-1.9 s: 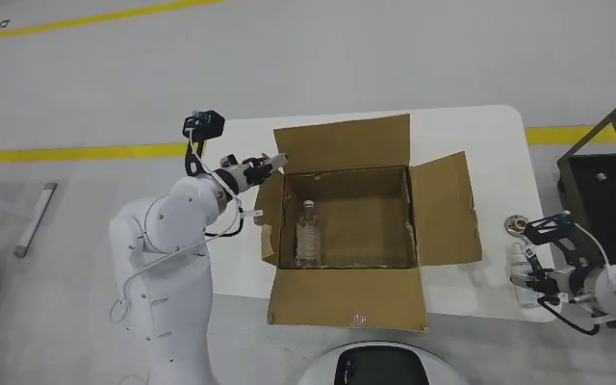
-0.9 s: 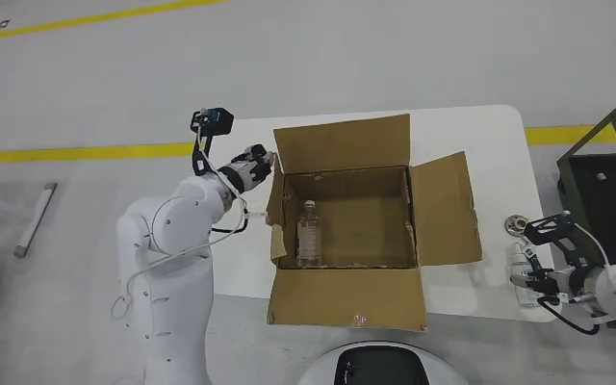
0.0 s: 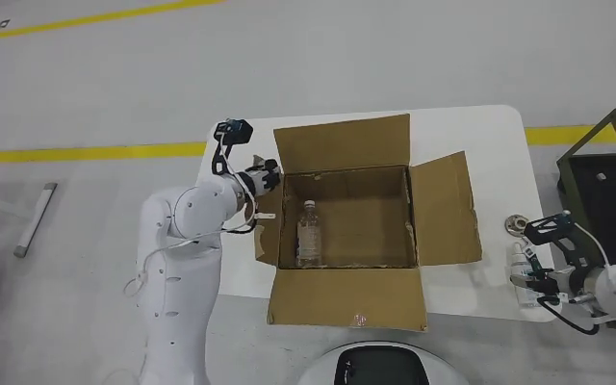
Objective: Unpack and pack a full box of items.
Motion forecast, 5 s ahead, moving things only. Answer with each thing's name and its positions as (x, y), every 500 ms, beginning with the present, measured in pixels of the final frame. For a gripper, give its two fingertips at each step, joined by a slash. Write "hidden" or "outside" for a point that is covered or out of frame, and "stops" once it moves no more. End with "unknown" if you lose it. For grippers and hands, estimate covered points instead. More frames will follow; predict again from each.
clear plastic water bottle: (308, 235) (313, 235) (319, 235) stops
robot's left gripper: (281, 171)/(282, 171) (271, 176)/(272, 176) (266, 176)/(270, 176) (259, 175)/(260, 175) (247, 168)/(264, 166) (183, 159)/(244, 152) stops
robot's right gripper: (508, 282)/(574, 264) (508, 282)/(574, 264) (508, 282)/(574, 264) (508, 282)/(574, 264) (508, 282)/(574, 264) (508, 282)/(574, 264) (517, 291)/(585, 273) (510, 294)/(577, 278) (502, 293)/(546, 282) (495, 291)/(555, 276) (490, 290)/(553, 274)

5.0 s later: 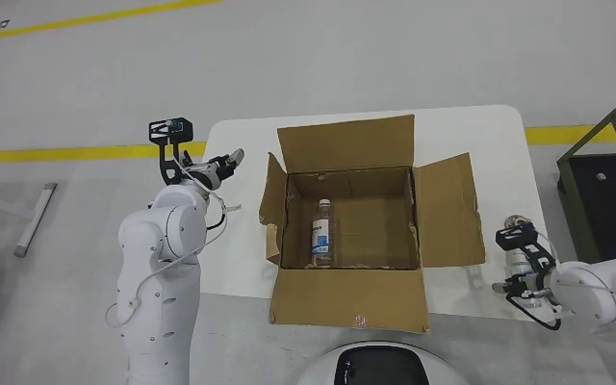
white spray bottle: (524, 278) (521, 279) (519, 277) (524, 244) (538, 207) (449, 221) (418, 220) (386, 219) (359, 218) (356, 218) (353, 223)
robot's left gripper: (187, 161)/(247, 154) (187, 161)/(247, 154) (187, 161)/(247, 154) (187, 161)/(246, 154) (187, 161)/(246, 154) (187, 161)/(246, 154) (168, 171)/(229, 164) (160, 177)/(222, 171) stops
robot's right gripper: (490, 290)/(553, 274) (494, 287)/(537, 275) (505, 283)/(519, 279) (512, 241)/(524, 243) (530, 203)/(527, 206) (440, 221)/(440, 222) (429, 224)/(431, 225) (370, 229)/(379, 228) (348, 216)/(359, 218) (348, 216)/(359, 217) (343, 223)/(354, 224)

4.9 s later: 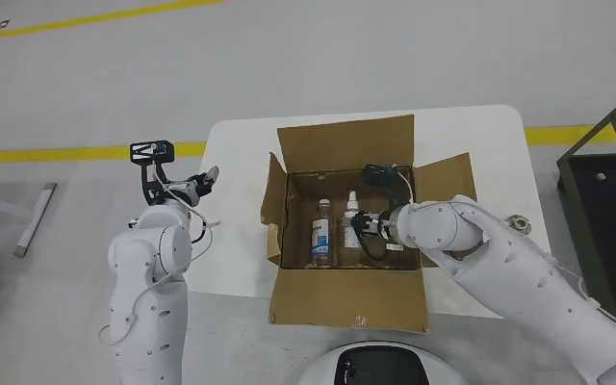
white spray bottle: (352, 222) (354, 227) (355, 232) (356, 237) stops
robot's right gripper: (343, 222)/(354, 223) (336, 228)/(347, 229) (325, 228)/(348, 229) (343, 208)/(356, 210) (453, 165)/(453, 165) (575, 204)/(576, 204) (569, 208)/(570, 208) (587, 237)/(588, 237) (549, 268)/(558, 265) (534, 273)/(565, 264) (530, 271)/(560, 265)

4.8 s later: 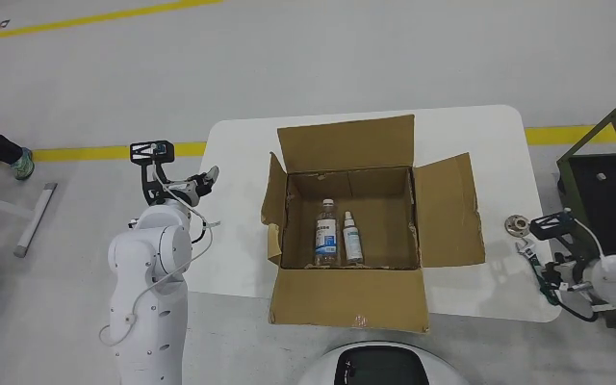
green-handled adjustable wrench: (538, 271) (538, 271) (538, 271) (538, 271) (538, 271) (537, 271) (528, 232) (551, 194) (504, 190) (408, 219) (405, 220)
robot's right gripper: (532, 271)/(563, 264) (528, 273)/(557, 267) (525, 276)/(552, 270) (527, 274)/(554, 268) (527, 275)/(548, 271) (536, 271)/(538, 271) (525, 235)/(526, 235) (556, 186)/(556, 186) (500, 194)/(500, 194) (406, 223)/(407, 223) (402, 223)/(403, 223)

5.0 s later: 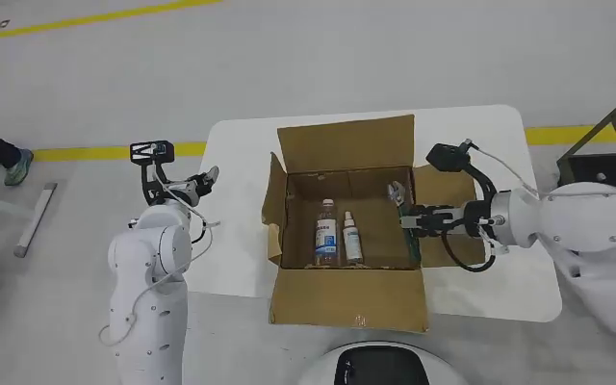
clear plastic water bottle: (327, 234) (327, 234) (327, 234) (327, 234) (327, 234) (320, 234) (313, 235) stops
green-handled adjustable wrench: (405, 220) (390, 221) (375, 222) (370, 229) (369, 238) (365, 239) (361, 241) stops
robot's right gripper: (402, 223)/(403, 223) (380, 216)/(381, 216) (368, 224)/(370, 224) (370, 229)/(372, 229) (366, 237)/(367, 237) (359, 242)/(360, 242) (346, 241)/(362, 238) (359, 189)/(366, 189) (562, 167)/(562, 167) (566, 216)/(597, 222) (518, 218)/(548, 222)

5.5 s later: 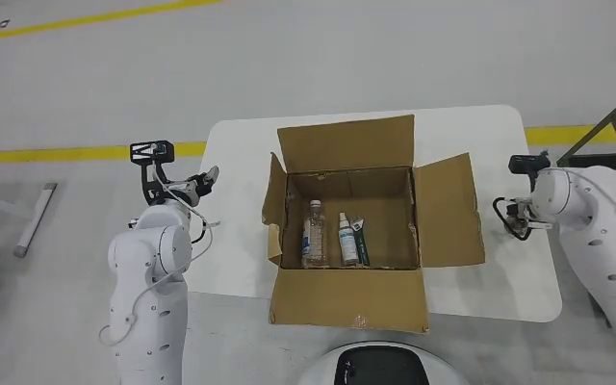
round metal flange: (517, 225) (517, 225) (517, 225) (517, 225) (516, 225) (515, 225) (500, 213) (462, 186) (424, 159) (379, 196) (369, 223)
robot's right gripper: (506, 216)/(534, 218) (508, 221)/(536, 224) (507, 220)/(534, 223) (506, 221)/(534, 225) (504, 222)/(532, 226) (505, 221)/(530, 225) (511, 220)/(519, 221) (512, 153)/(518, 156) (446, 139)/(449, 142) (374, 201)/(380, 200) (373, 225)/(379, 223)

